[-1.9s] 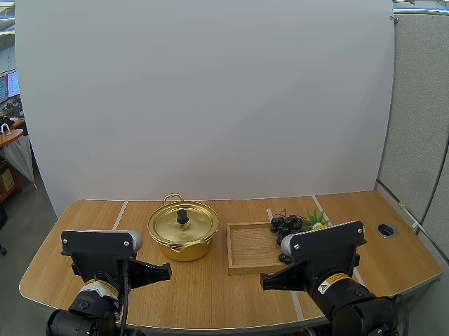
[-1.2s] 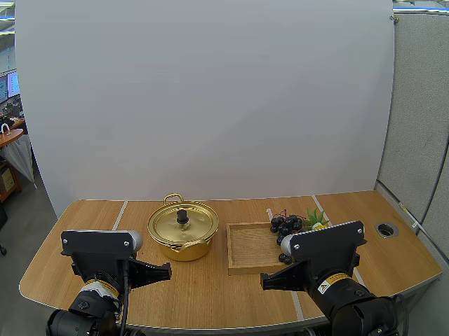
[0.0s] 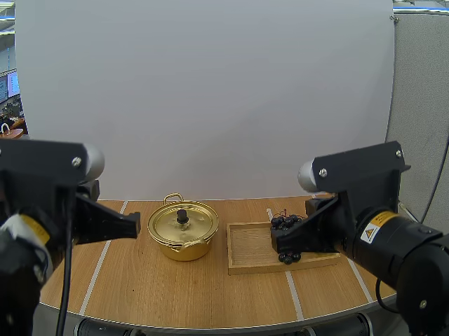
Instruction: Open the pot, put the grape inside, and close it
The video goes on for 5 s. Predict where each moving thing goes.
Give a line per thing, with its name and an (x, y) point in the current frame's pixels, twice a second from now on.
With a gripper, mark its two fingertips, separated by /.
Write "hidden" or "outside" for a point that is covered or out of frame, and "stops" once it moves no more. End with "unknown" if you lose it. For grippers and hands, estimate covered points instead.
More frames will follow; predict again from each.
left gripper: (95, 183)/(46, 181) (113, 180)/(71, 177) (131, 178)/(96, 172) (148, 179)/(120, 172) (163, 195)/(139, 187) (177, 210)/(159, 202) (189, 222)/(174, 213) (191, 221)/(176, 213) (192, 220)/(177, 213) stops
right gripper: (309, 202)/(356, 194) (297, 205)/(340, 198) (285, 207)/(324, 202) (275, 209)/(311, 205) stops

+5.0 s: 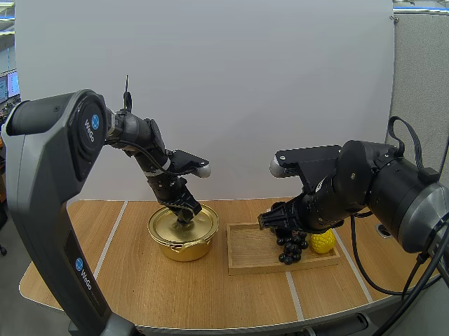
gold pot lid with black knob: (184, 223) (177, 198) (167, 95) (154, 29) (152, 16) stops
bunch of dark grapes: (290, 237) (290, 237) (290, 237) (290, 237) (290, 237) (290, 237) (290, 237) (290, 238) (291, 239) (293, 235) (297, 213)
left gripper: (189, 220)/(179, 216) (184, 192)/(174, 188) (169, 93)/(159, 88) (153, 24)/(141, 19) (149, 10)/(138, 5) stops
right gripper: (274, 208)/(309, 204) (274, 208)/(309, 204) (274, 208)/(309, 204) (274, 200)/(310, 198) (272, 213)/(306, 209) (276, 216)/(308, 214) (276, 226)/(306, 224) (276, 234)/(305, 233) (280, 237)/(301, 236) (286, 230)/(299, 228) (290, 203)/(304, 200)

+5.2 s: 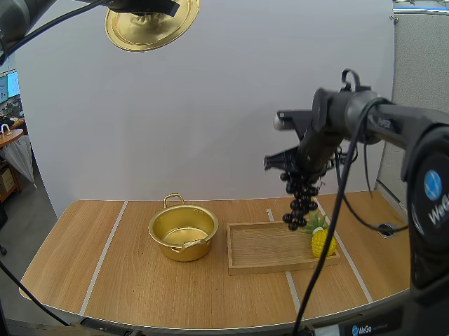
bunch of dark grapes: (300, 197) (262, 167) (193, 183) (191, 207) (187, 225) (183, 230) stops
right gripper: (292, 186)/(307, 183) (250, 155)/(266, 151) (180, 170)/(194, 165) (178, 196)/(191, 192) (175, 219)/(188, 215) (173, 231)/(189, 226) (167, 232)/(190, 225) (160, 209)/(188, 201) (156, 173)/(188, 164) (187, 176)/(225, 152) (220, 197)/(261, 160)

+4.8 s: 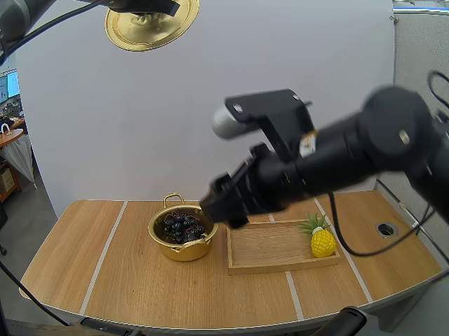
gold pot lid with black knob: (152, 15) (152, 15) (152, 15) (153, 23) (158, 66) (167, 141) (177, 194) (182, 210) stops
left gripper: (149, 9)/(138, 4) (149, 9)/(138, 4) (149, 9)/(138, 4) (151, 18)/(139, 13) (159, 60)/(148, 55) (171, 135)/(160, 130) (182, 189)/(172, 184) (187, 206)/(177, 202) (187, 212)/(177, 207) stops
right gripper: (213, 188)/(255, 150) (232, 212)/(271, 175) (248, 231)/(284, 195) stops

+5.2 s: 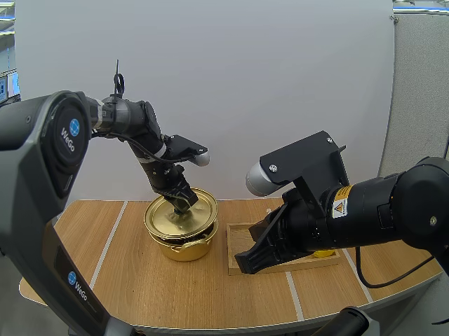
gold pot lid with black knob: (181, 213) (182, 223) stops
left gripper: (186, 211)/(176, 207) (188, 220)/(178, 216) (188, 220)/(178, 216) (194, 208)/(176, 198) (193, 158)/(168, 145) (173, 115)/(137, 92) (140, 104)/(91, 69) (131, 121)/(80, 94) (128, 146)/(77, 131) (128, 177)/(83, 171) (134, 218)/(102, 218)
right gripper: (250, 230)/(286, 195) (250, 230)/(286, 195) (250, 230)/(286, 195) (250, 230)/(286, 195) (251, 230)/(286, 195) (254, 228)/(289, 194) (262, 224)/(296, 192) (276, 199)/(314, 176) (291, 168)/(335, 157) (299, 168)/(344, 164) (299, 216)/(334, 211)

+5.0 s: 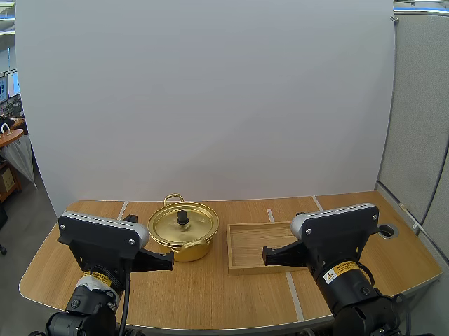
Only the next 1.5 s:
left gripper: (134, 218)/(102, 218) (134, 232)/(102, 232) (133, 234)/(102, 234) (132, 236)/(101, 236)
right gripper: (299, 216)/(334, 211) (296, 227)/(330, 222) (295, 232)/(329, 227) (294, 237)/(328, 231)

